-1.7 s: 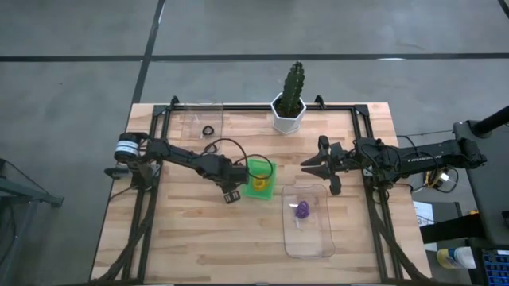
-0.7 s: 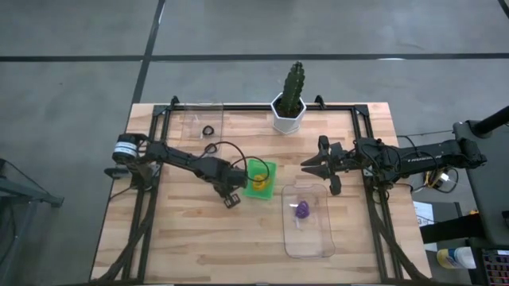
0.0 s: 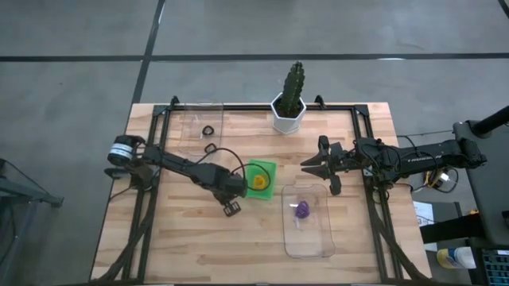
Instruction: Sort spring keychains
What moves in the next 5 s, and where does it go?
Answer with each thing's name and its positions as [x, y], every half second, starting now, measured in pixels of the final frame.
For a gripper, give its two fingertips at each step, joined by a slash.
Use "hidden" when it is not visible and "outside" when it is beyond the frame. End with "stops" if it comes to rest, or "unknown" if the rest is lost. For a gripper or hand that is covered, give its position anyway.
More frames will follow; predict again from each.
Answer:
black spring keychain: hidden hidden [243, 179] [241, 180] [239, 187] [243, 190] hidden hidden hidden hidden hidden
robot's left gripper: [229, 198]/[229, 198] [229, 202]/[229, 202] [238, 187]/[238, 187] [236, 186]/[236, 186] [225, 196]/[225, 196] [245, 179]/[245, 179] [226, 147]/[226, 147] [215, 134]/[215, 134] [207, 129]/[207, 129] [206, 138]/[206, 138] [205, 140]/[205, 140]

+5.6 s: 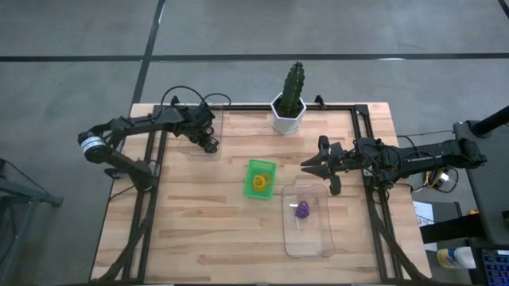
robot's left gripper: [204, 139]/[206, 141] [207, 128]/[210, 130] [205, 128]/[207, 130] [210, 144]/[211, 148] [203, 145]/[204, 149] [196, 151]/[196, 156] [191, 156]/[191, 160] [198, 165]/[198, 168] stops
robot's right gripper: [301, 169]/[300, 166] [301, 169]/[300, 165] [301, 169]/[300, 165] [301, 169]/[300, 166] [301, 169]/[300, 165] [301, 169]/[300, 165] [301, 169]/[300, 165] [301, 169]/[300, 166] [311, 172]/[310, 168] [320, 175]/[319, 171] [321, 178]/[319, 174]

